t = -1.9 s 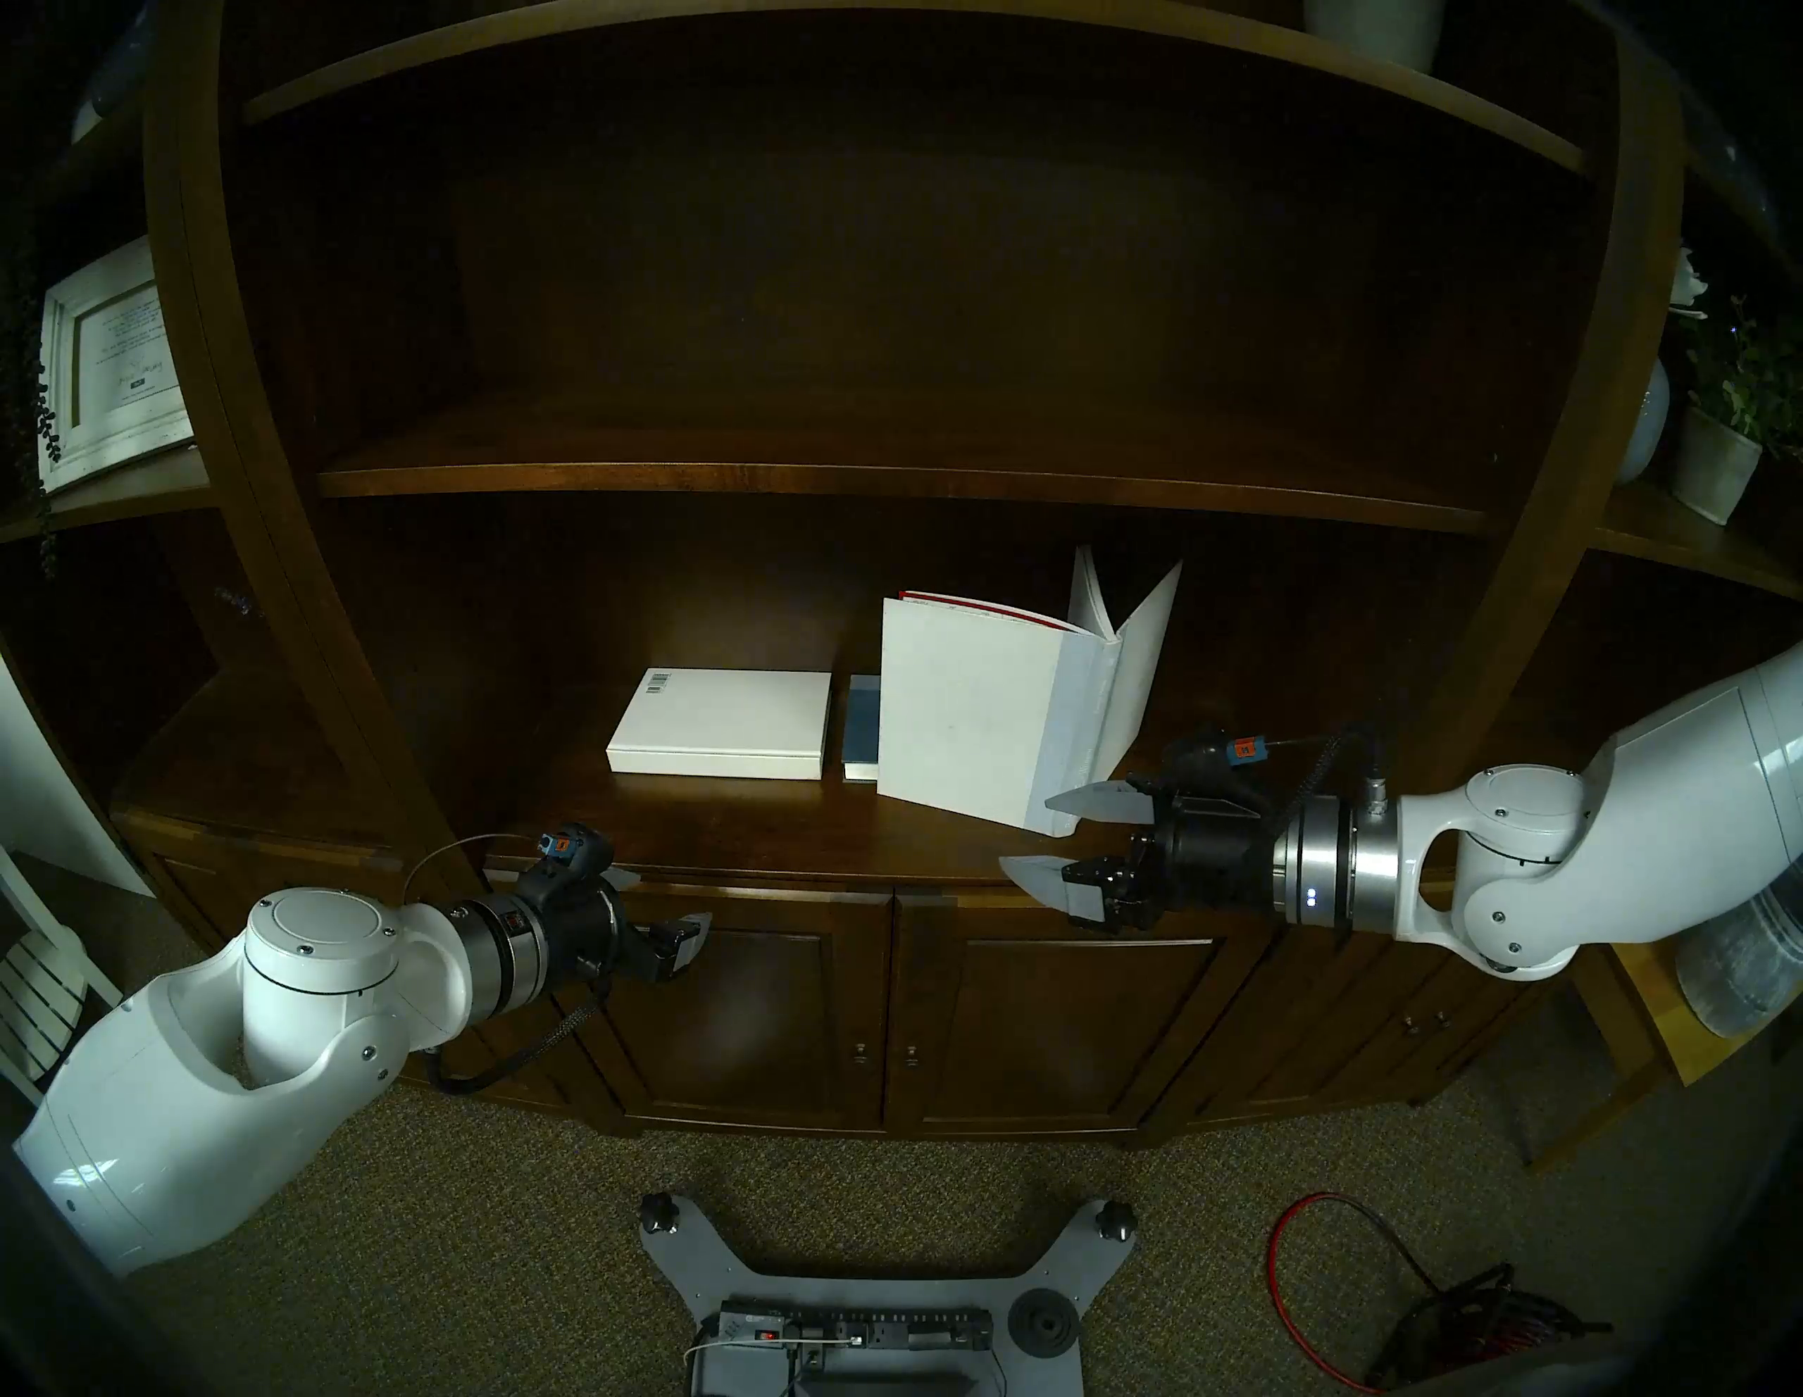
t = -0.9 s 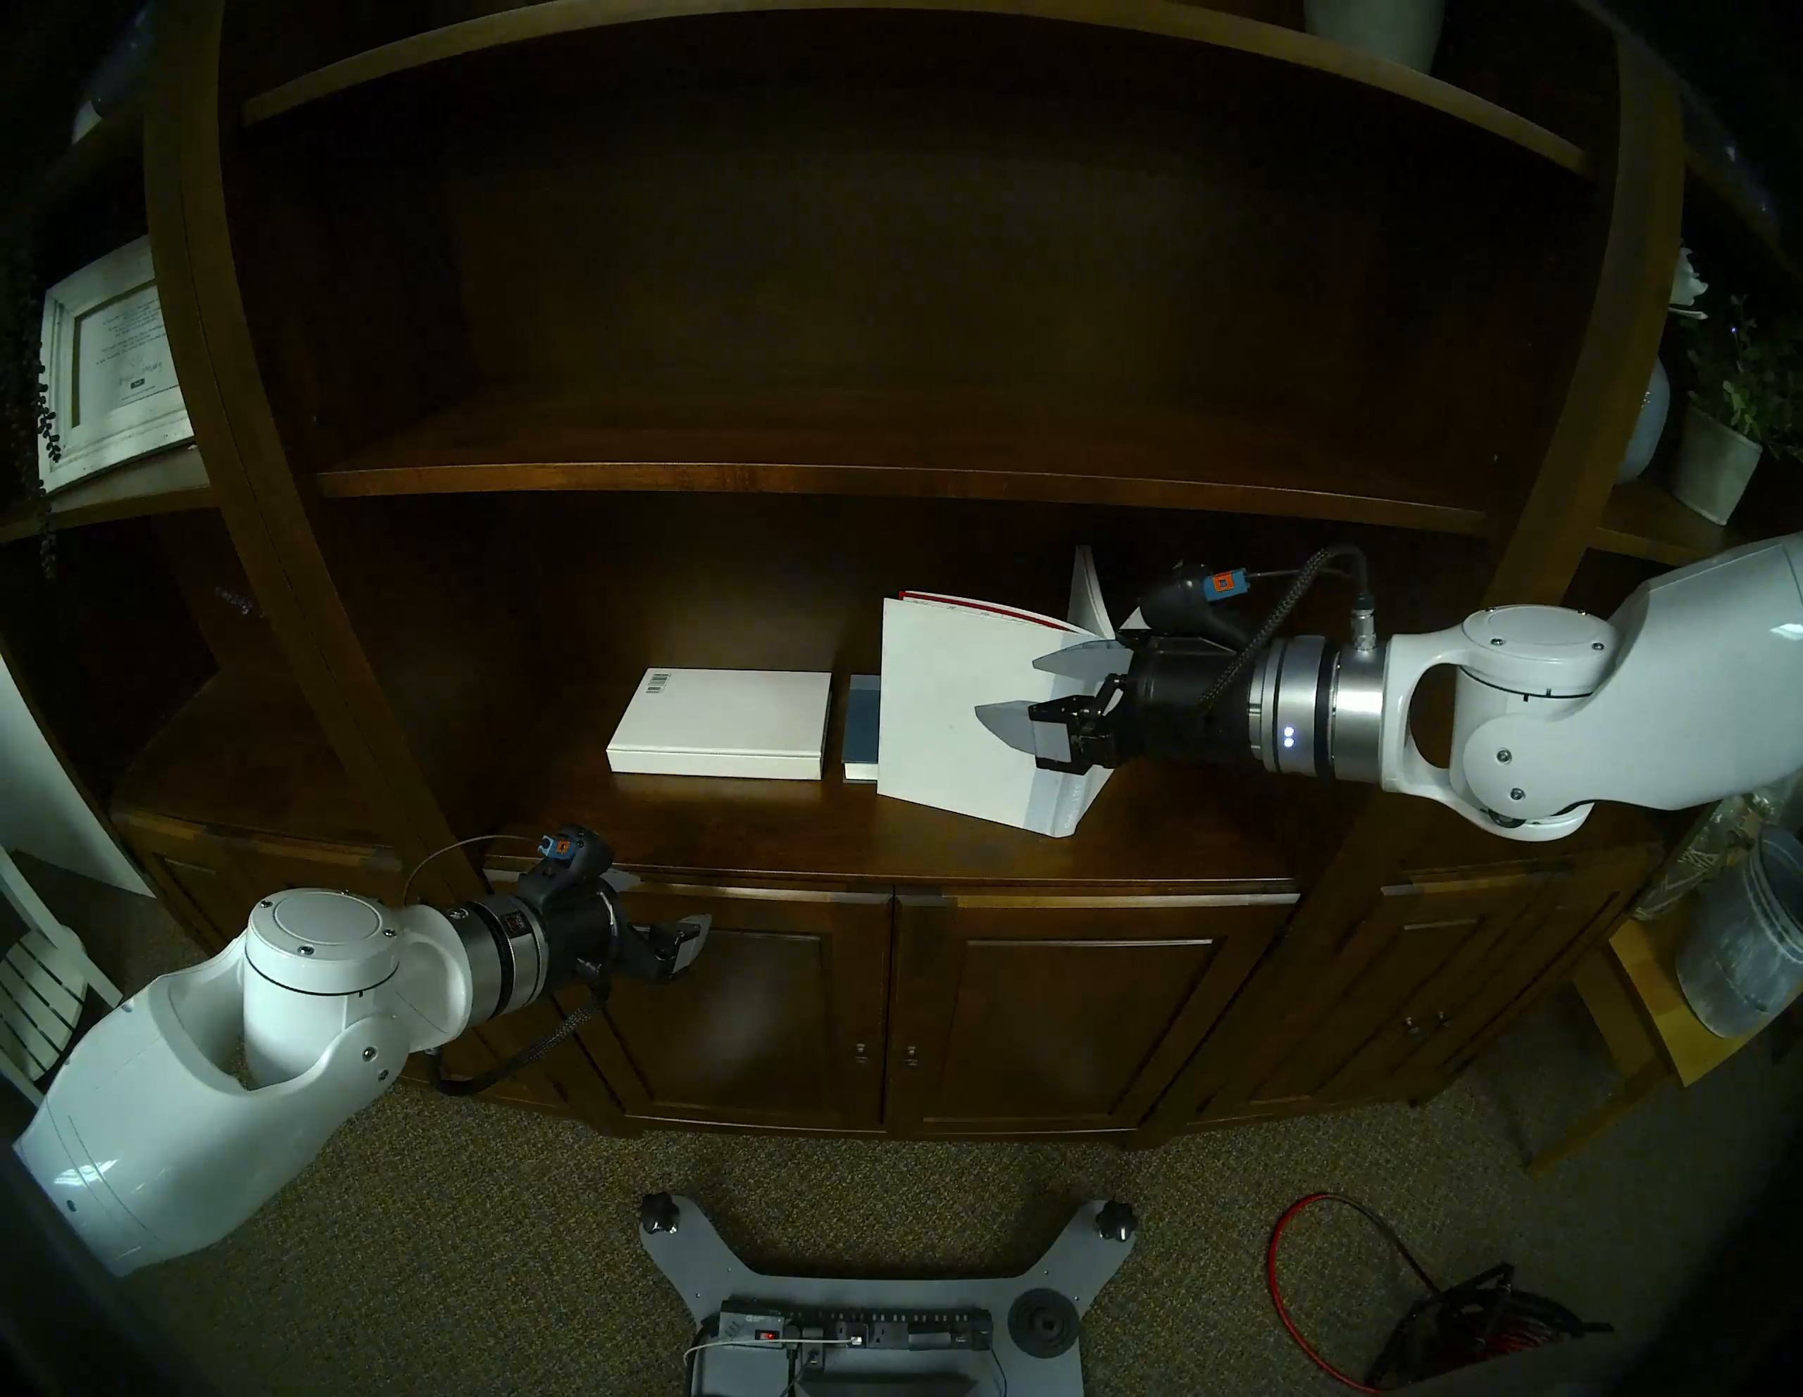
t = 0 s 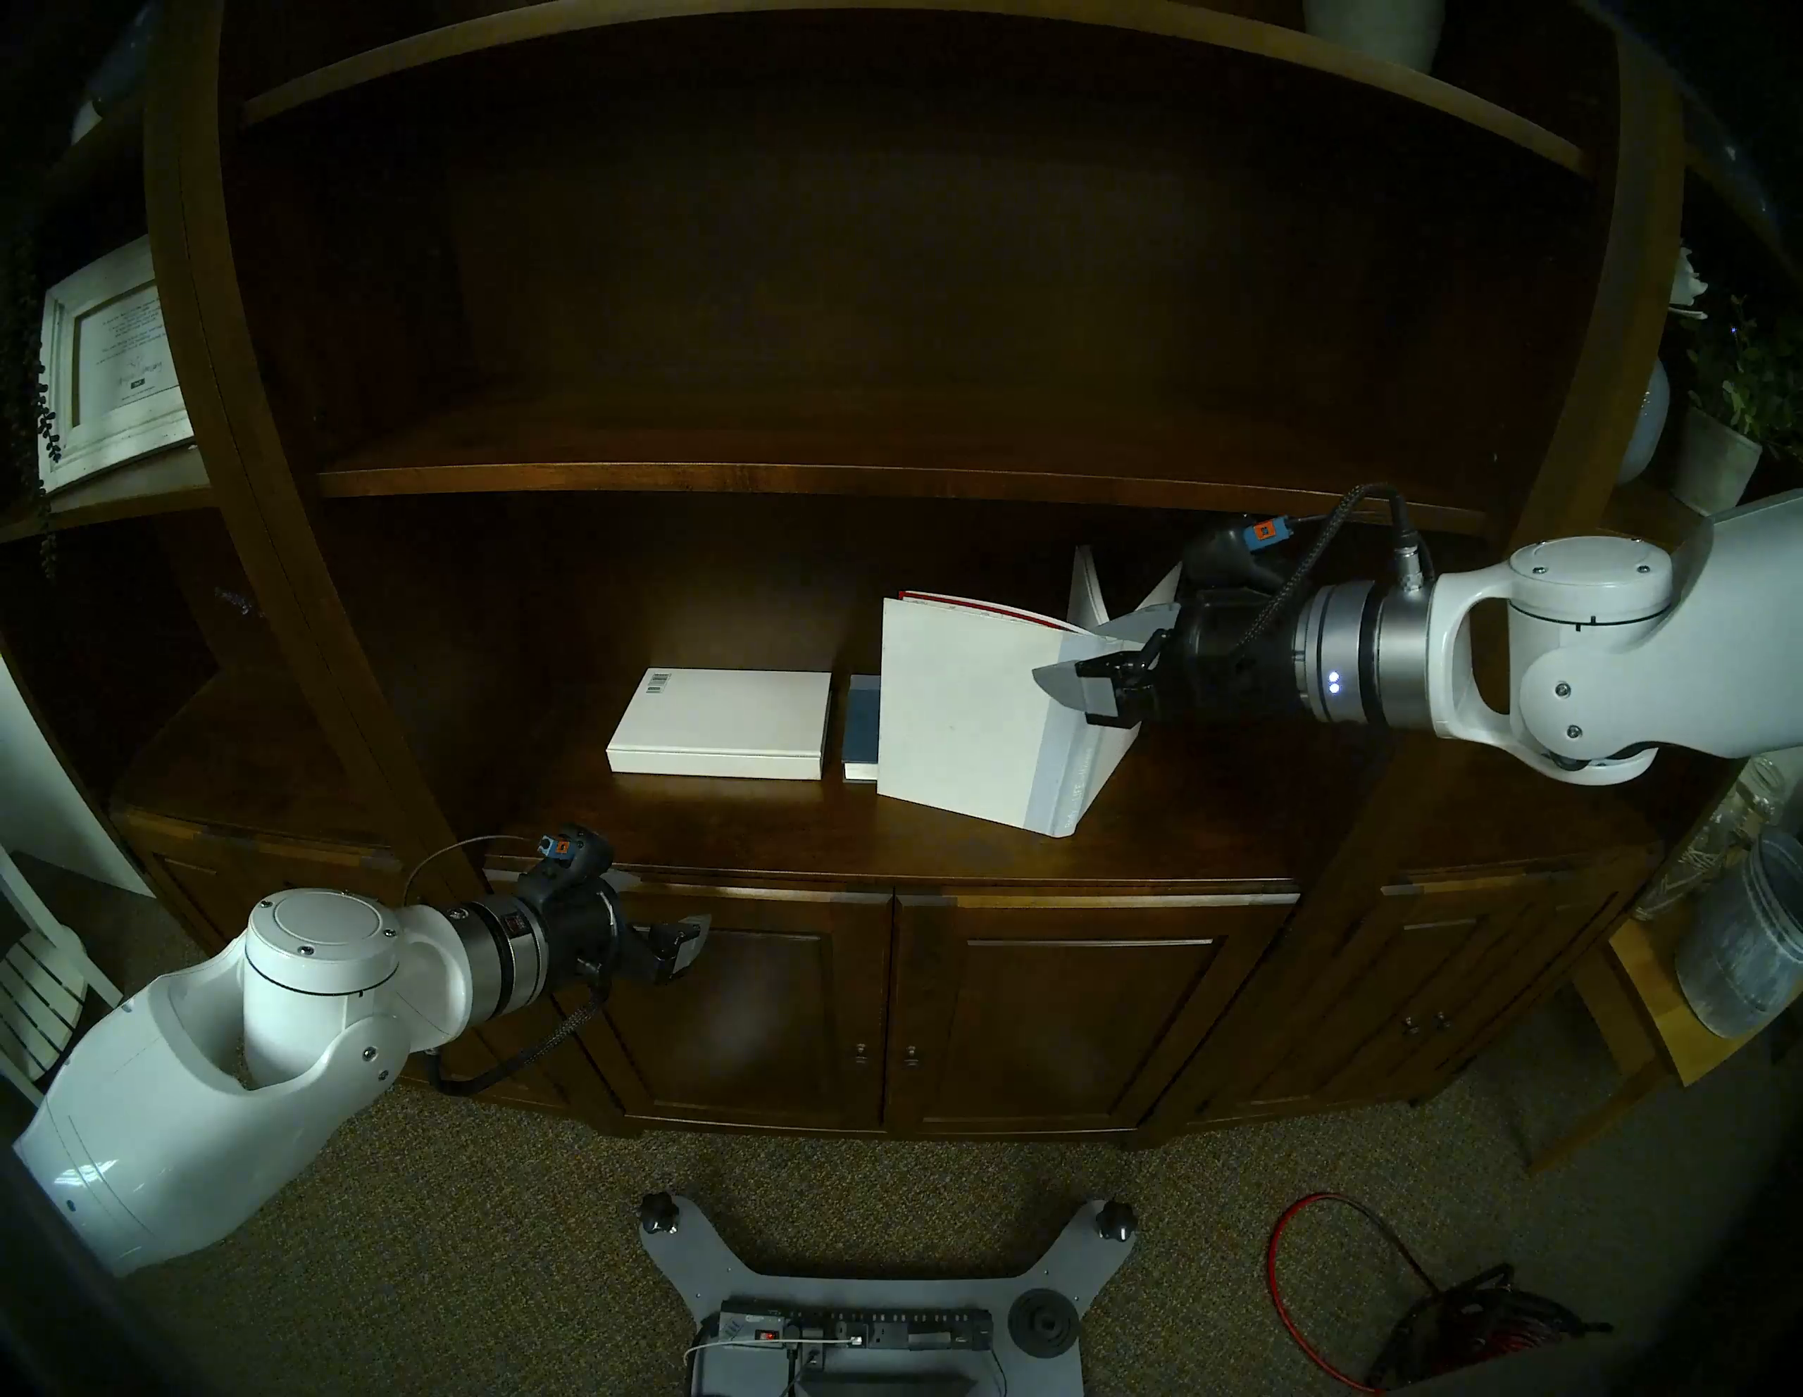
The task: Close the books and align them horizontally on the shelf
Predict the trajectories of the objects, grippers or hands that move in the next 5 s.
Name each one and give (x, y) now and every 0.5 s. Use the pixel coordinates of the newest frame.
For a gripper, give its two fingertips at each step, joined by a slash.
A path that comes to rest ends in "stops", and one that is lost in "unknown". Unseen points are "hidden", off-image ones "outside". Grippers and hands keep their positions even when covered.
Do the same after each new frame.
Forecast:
robot's right gripper: (1143, 632)/(1084, 675) (1142, 634)/(1082, 671) (1123, 642)/(1063, 677) (1097, 642)/(1038, 683) (1098, 628)/(1040, 673) (1095, 608)/(1039, 657) (1082, 611)/(1029, 661) (1075, 608)/(1024, 657) (1073, 614)/(1025, 662) (1095, 621)/(1054, 662) (1102, 616)/(1057, 665)

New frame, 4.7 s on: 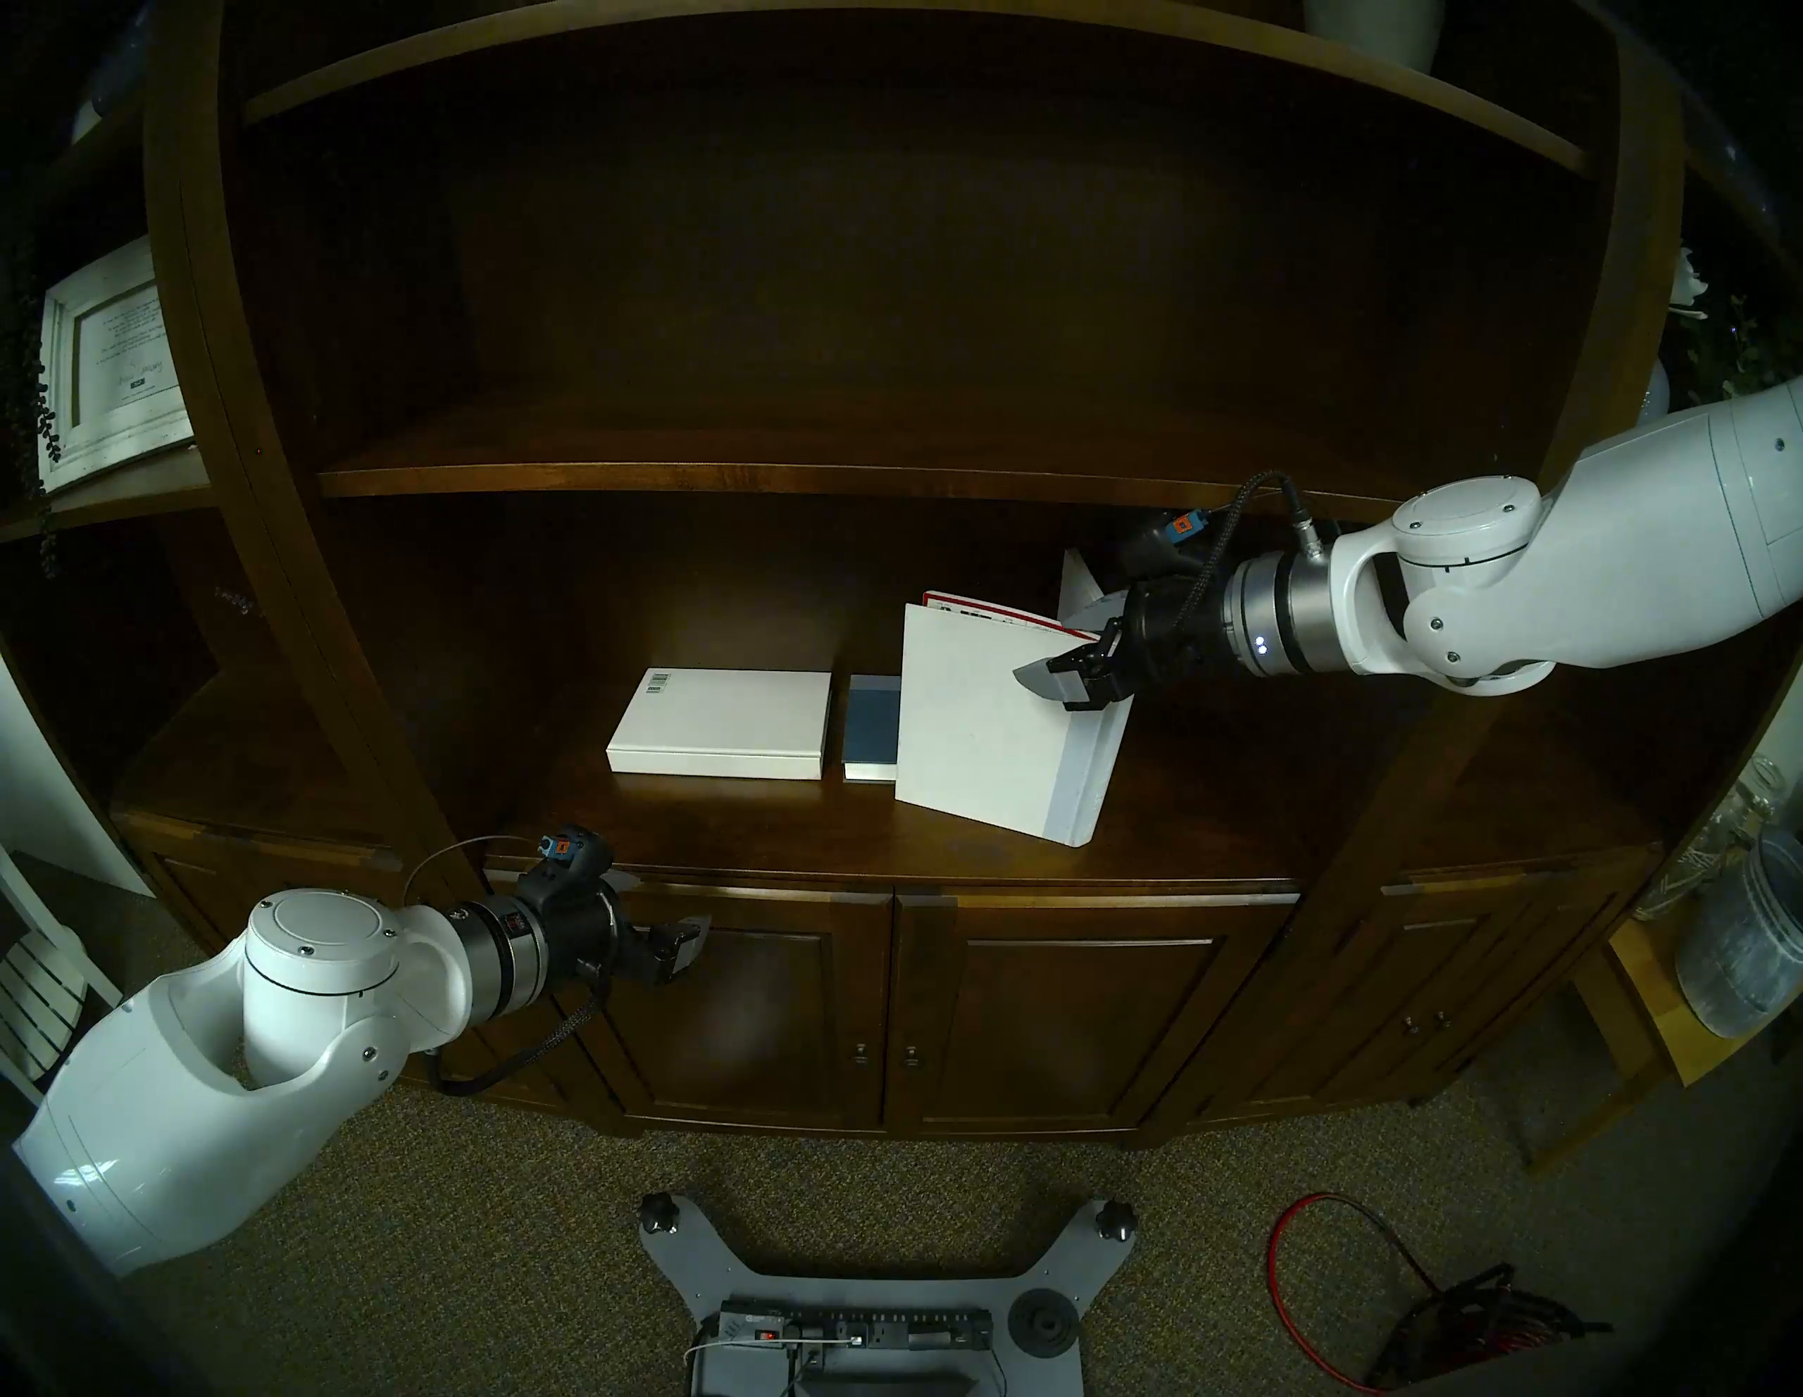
robot's right gripper: (1101, 621)/(1059, 665) (1098, 609)/(1054, 659) (1093, 602)/(1049, 653) (1089, 605)/(1044, 655) (1070, 594)/(1027, 649) (1104, 702)/(1071, 763) (1210, 738)/(1169, 787) (1218, 731)/(1172, 762) (1171, 716)/(1114, 742) (1147, 697)/(1081, 720) (1172, 687)/(1098, 708)

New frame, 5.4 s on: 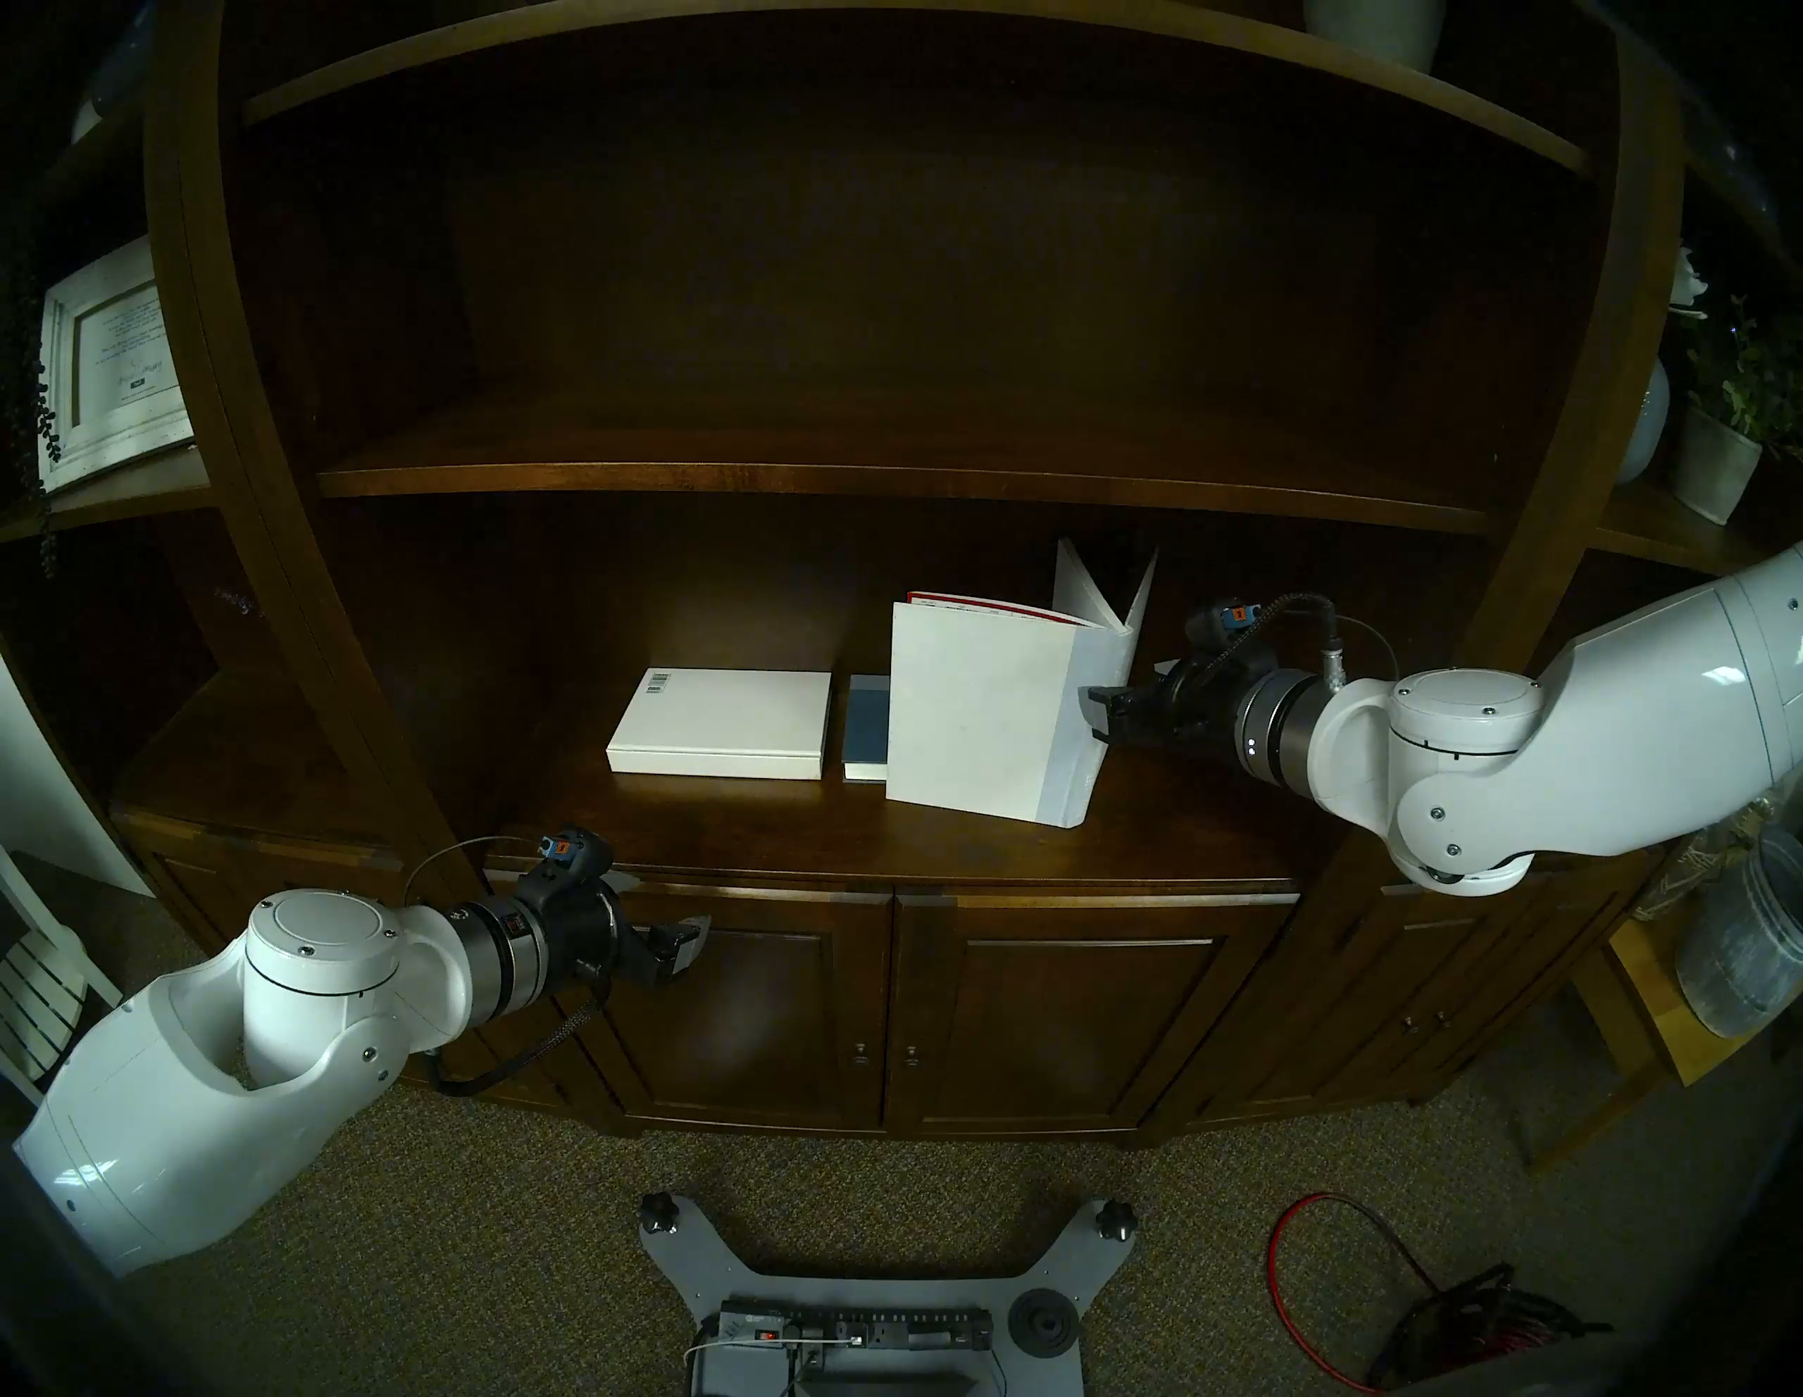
robot's right gripper: (1183, 677)/(1107, 699) (1188, 670)/(1113, 692) (1175, 690)/(1137, 701) (1202, 736)/(1181, 742) (1122, 744)/(1102, 753) (1067, 707)/(1044, 720) (974, 673)/(957, 682) (916, 718)/(904, 723) (869, 752)/(857, 757) (842, 757)/(832, 762) (823, 736)/(816, 740)

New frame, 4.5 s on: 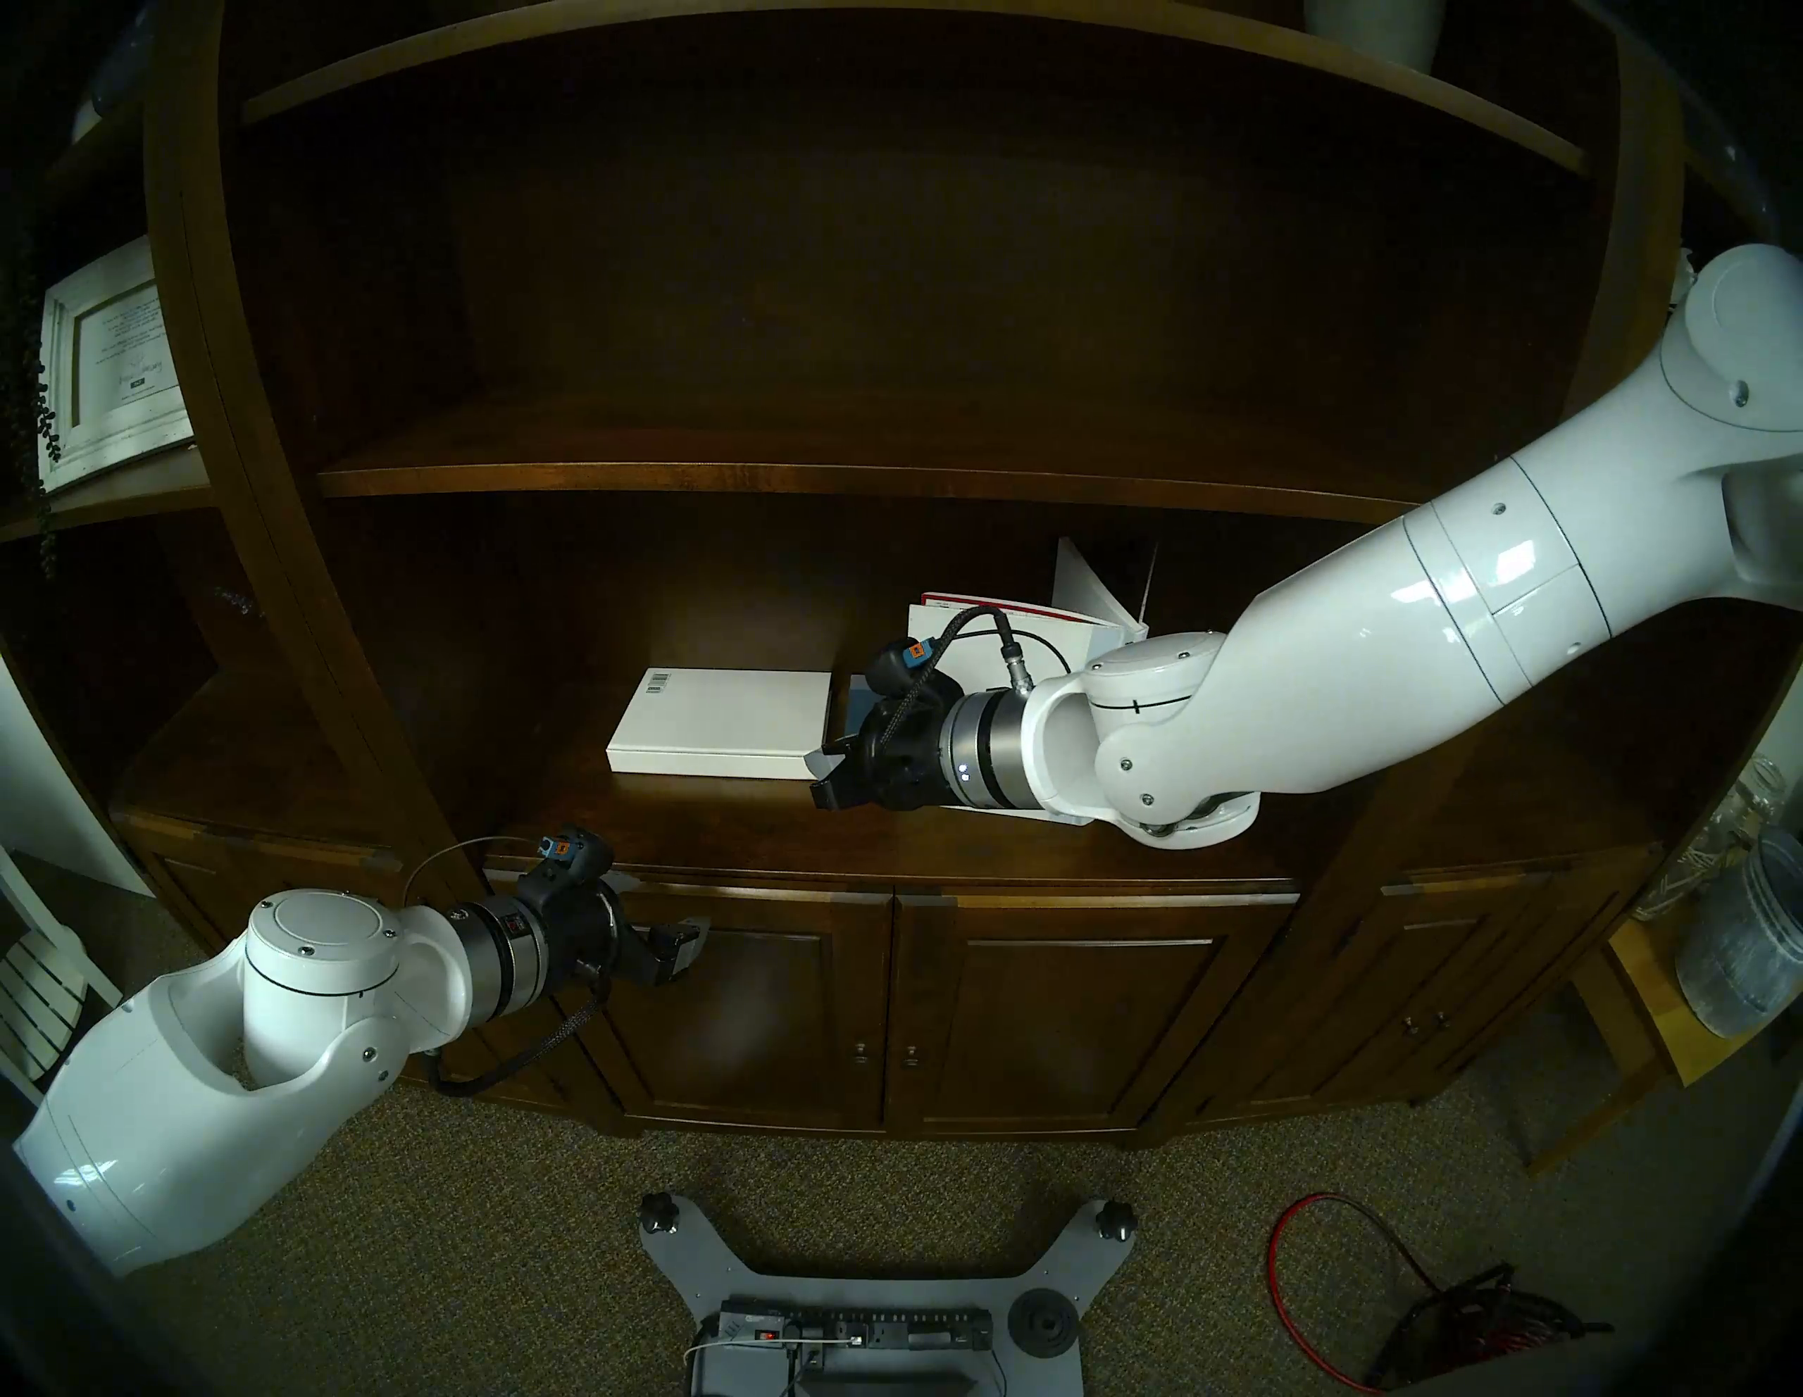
robot's right gripper: (842, 757)/(832, 762) (823, 736)/(816, 740) (826, 719)/(824, 720) (851, 720)/(849, 720) (864, 712)/(862, 713) (895, 712)/(893, 712) (914, 715)/(912, 716) (928, 717)/(926, 718) (945, 740)/(943, 741) (876, 726)/(874, 727) (846, 718)/(844, 719)

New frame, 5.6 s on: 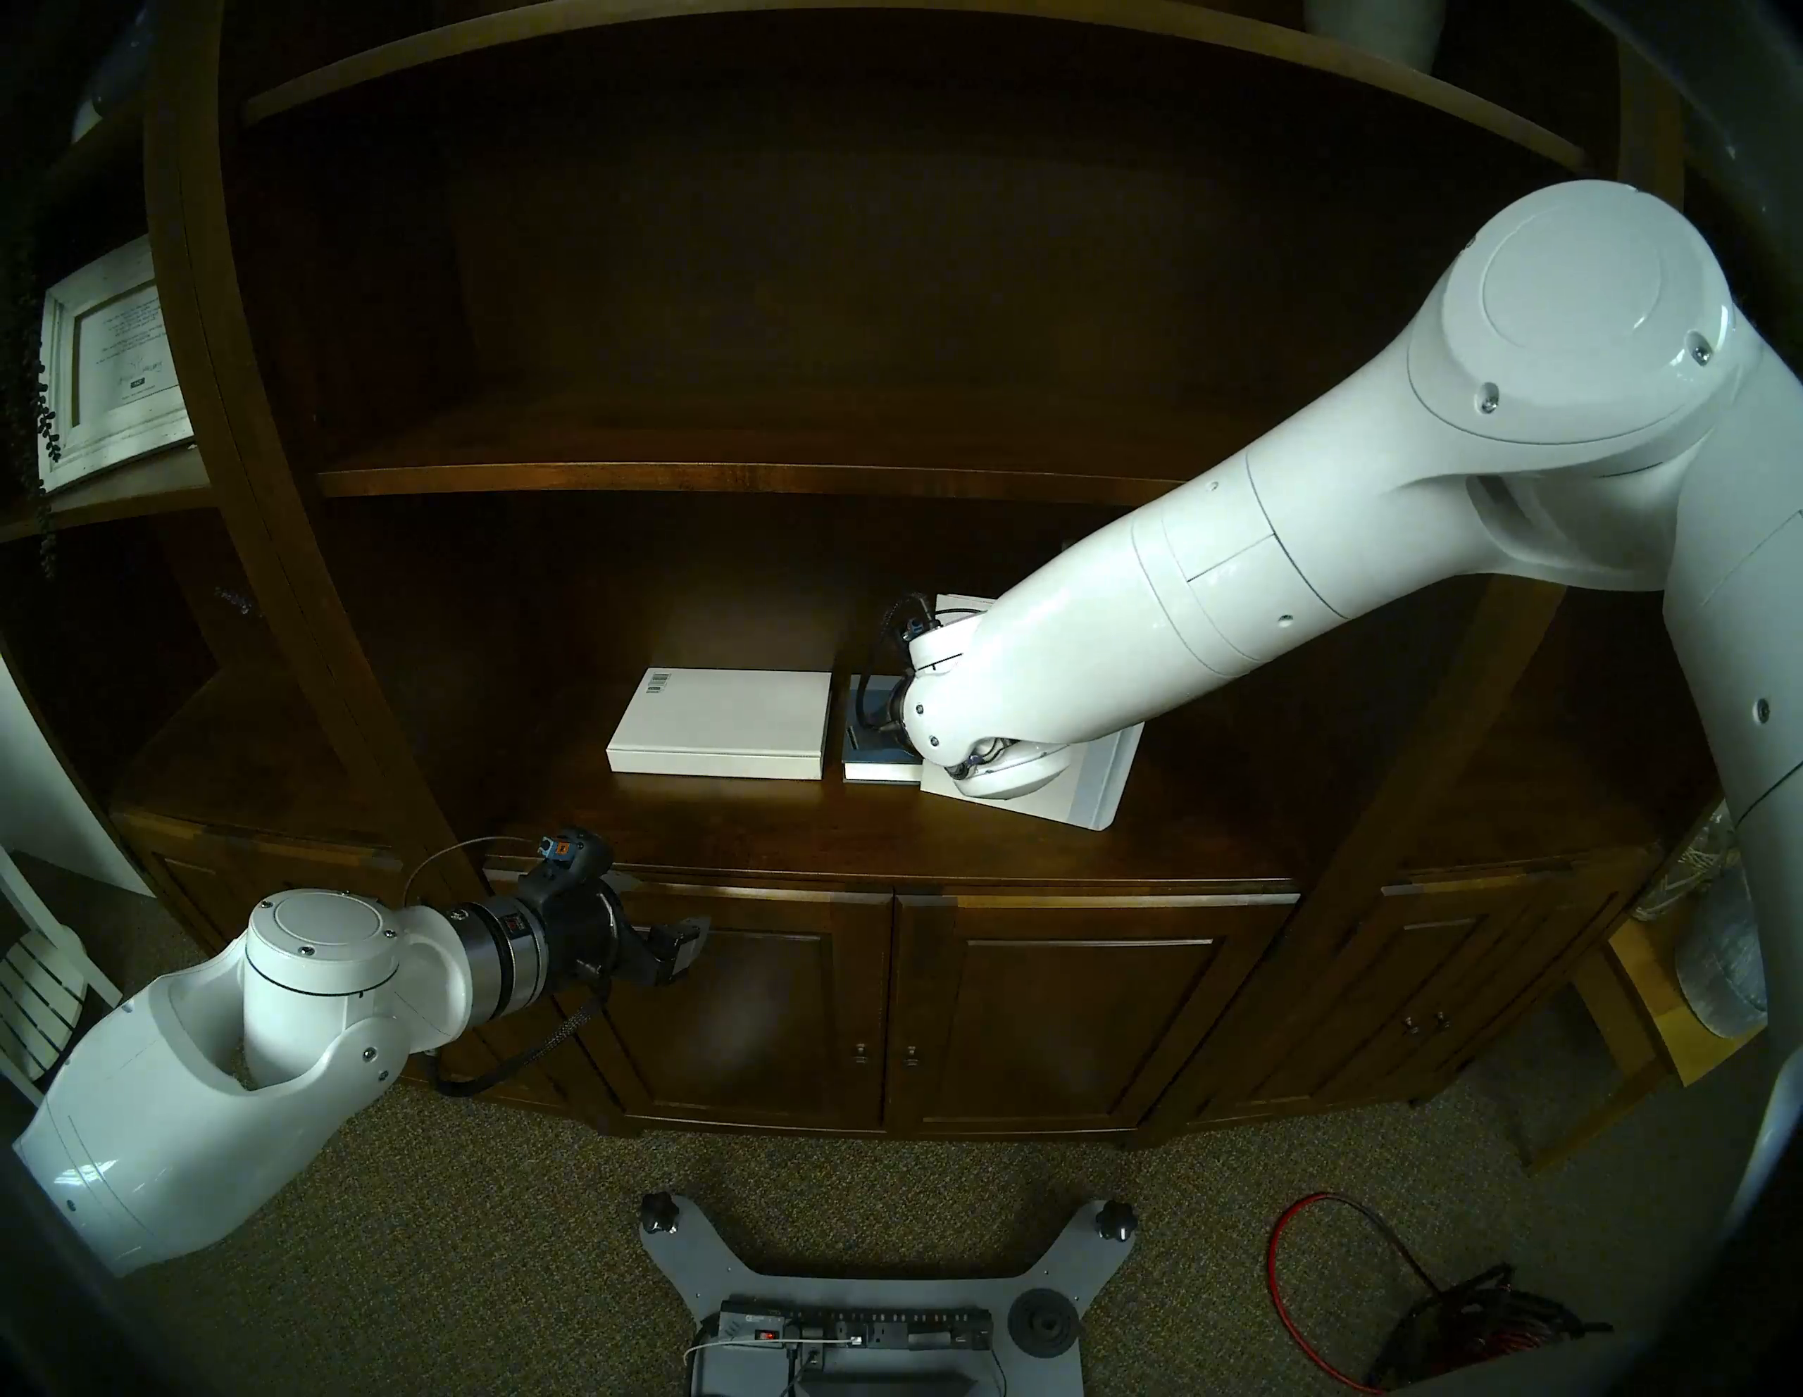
large white book with pale blue spine: (1048, 693) (1062, 696) (1064, 696) (1067, 696) (1068, 696) (1077, 696) (1092, 698) (1105, 700) (1117, 701) stops
robot's right gripper: (909, 717)/(907, 717) (934, 717)/(932, 718) (987, 747)/(985, 748) (939, 746)/(937, 747) (907, 682)/(904, 683) (926, 701)/(924, 702) (955, 709)/(953, 710) (986, 728)/(984, 729) (1055, 736)/(1054, 737) (960, 735)/(958, 736) (952, 705)/(950, 706)

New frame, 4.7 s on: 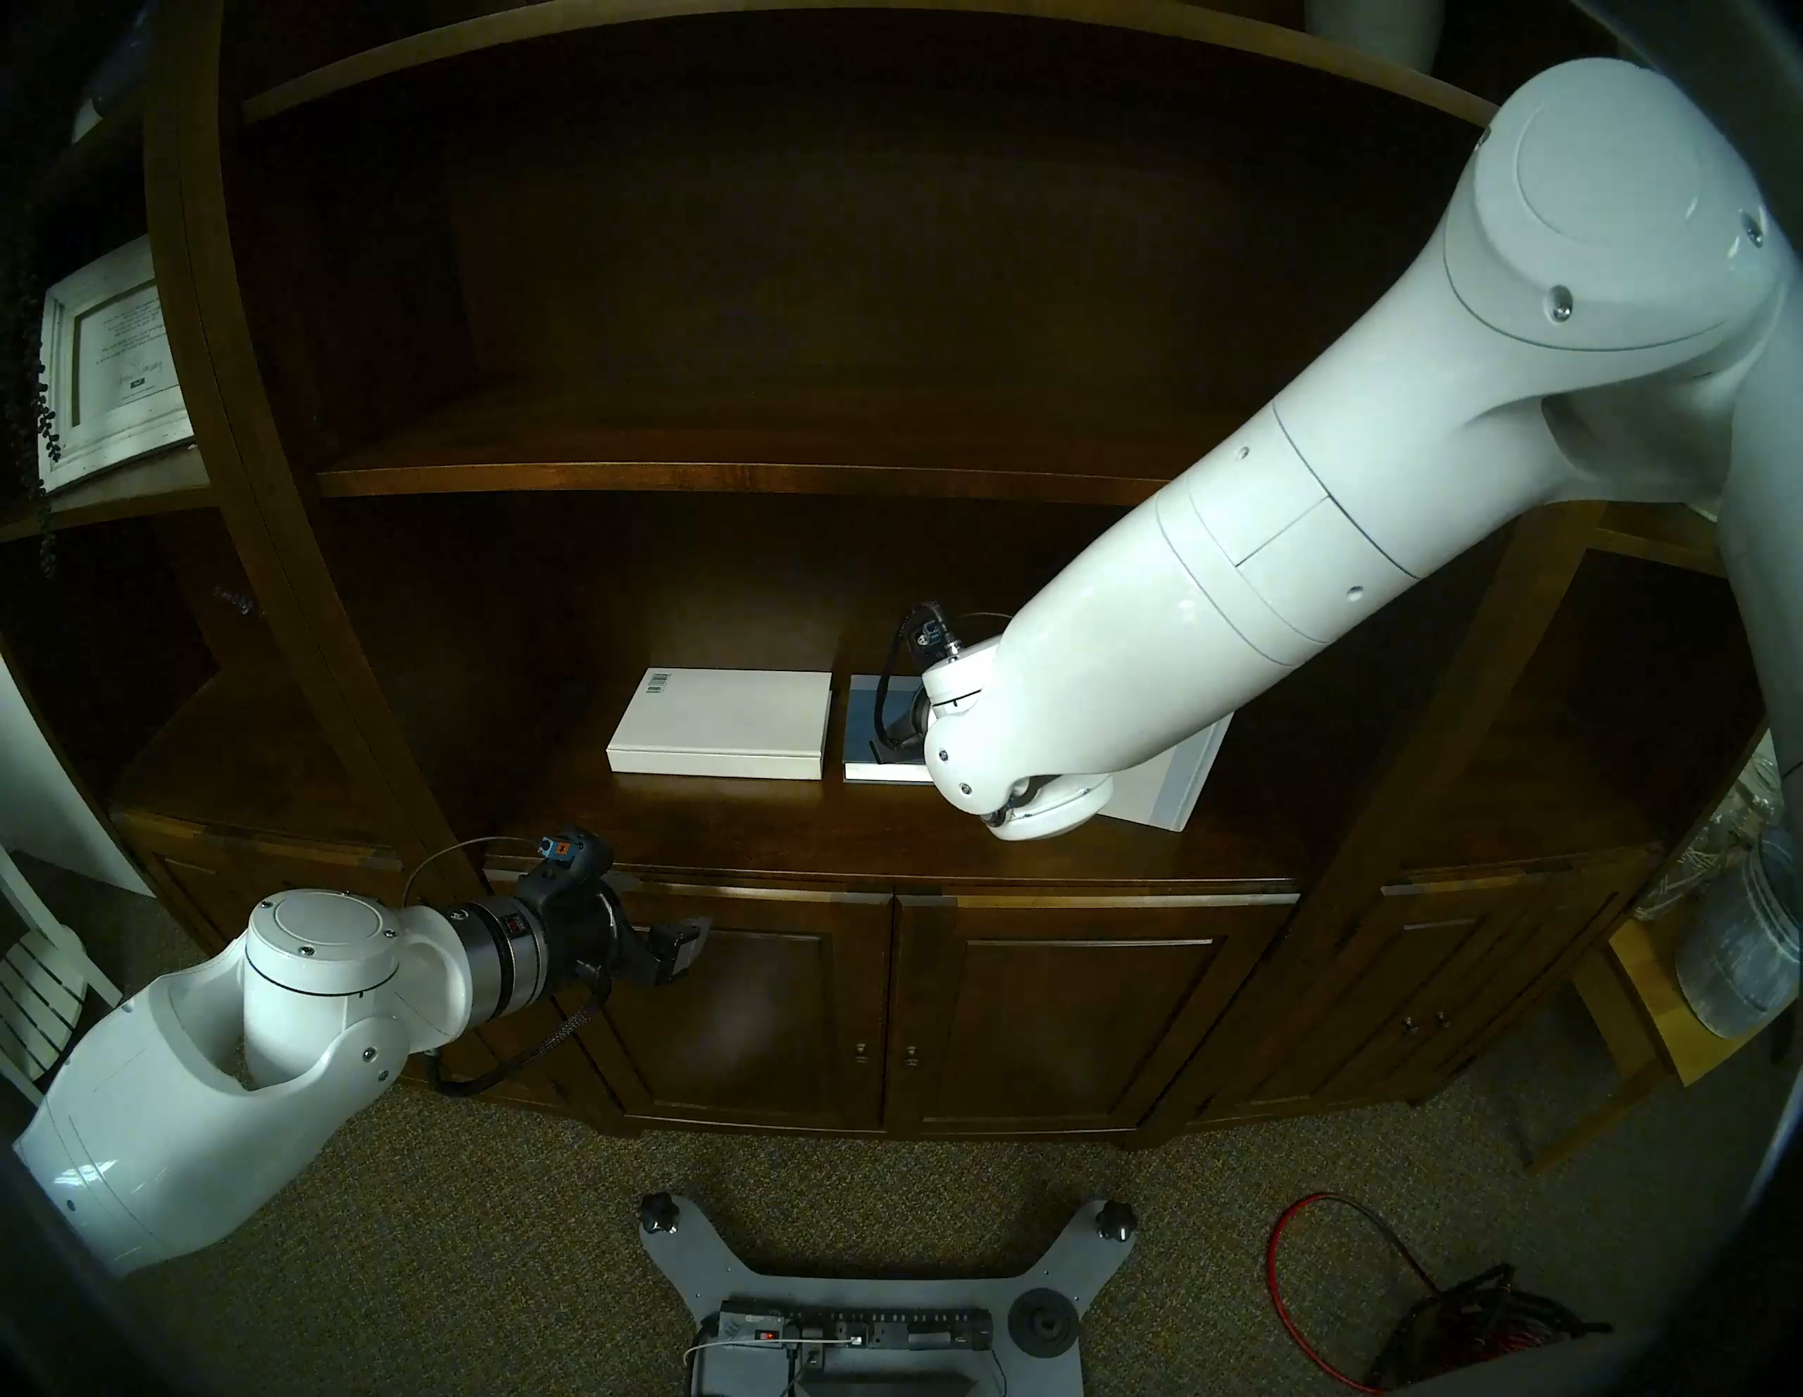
large white book with pale blue spine: (1121, 701) (1132, 701) (1189, 698) (1223, 696) stops
robot's right gripper: (943, 718)/(941, 719) (972, 703)/(970, 704) (1044, 708)/(1042, 709) (1088, 719)/(1086, 720) (1072, 738)/(1070, 740) (1057, 804)/(1055, 805) (1140, 793)/(1138, 794) (1190, 730)/(1188, 730) (1183, 701)/(1181, 702) (1178, 701)/(1175, 702) (1173, 758)/(1171, 758)

